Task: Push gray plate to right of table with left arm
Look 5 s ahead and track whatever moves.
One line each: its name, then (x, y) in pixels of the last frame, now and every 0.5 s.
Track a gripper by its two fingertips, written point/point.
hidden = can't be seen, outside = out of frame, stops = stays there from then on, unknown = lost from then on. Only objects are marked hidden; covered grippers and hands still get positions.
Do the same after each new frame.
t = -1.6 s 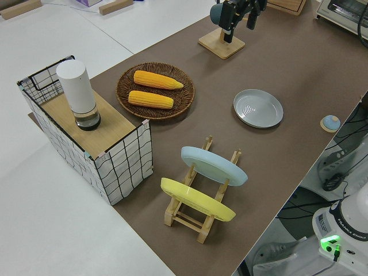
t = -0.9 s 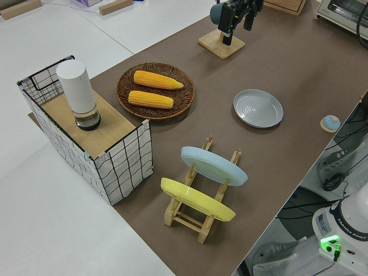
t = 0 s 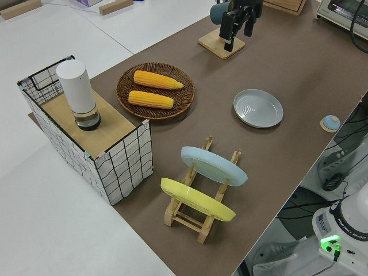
black robot gripper: (228, 50)/(247, 36) (229, 59)/(247, 44) (230, 67)/(247, 52) (231, 74)/(248, 60) (232, 81)/(249, 66) (234, 92)/(251, 77) (237, 104)/(253, 89) (239, 115)/(255, 99) (239, 121)/(255, 105) (239, 123)/(255, 107) (242, 120)/(252, 110)

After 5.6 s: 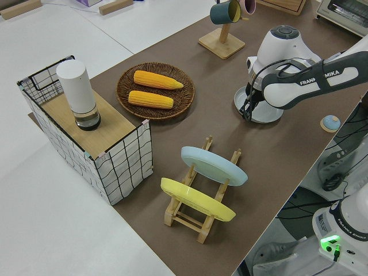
gray plate: (259, 104) (269, 95) (278, 85) (288, 76) (296, 67) (300, 63) (304, 58) (307, 55) stops
black robot gripper: (245, 116)/(247, 113) (259, 108)/(261, 105) (274, 99)/(276, 96) (287, 91)/(289, 88) (298, 81)/(299, 78) (303, 76)/(305, 73) (309, 71)/(310, 69) (312, 69)/(312, 64) (311, 70)/(307, 59) (302, 65)/(299, 52) (284, 54)/(287, 43)

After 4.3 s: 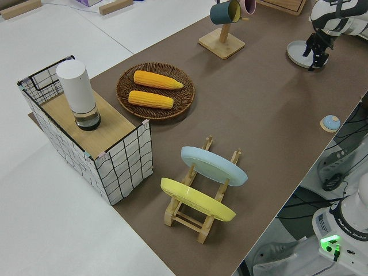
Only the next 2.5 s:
black robot gripper: (311, 70)/(305, 56) (292, 59)/(293, 47) (274, 49)/(281, 38) (256, 42)/(269, 33) (241, 46)/(256, 34) (226, 49)/(244, 35)

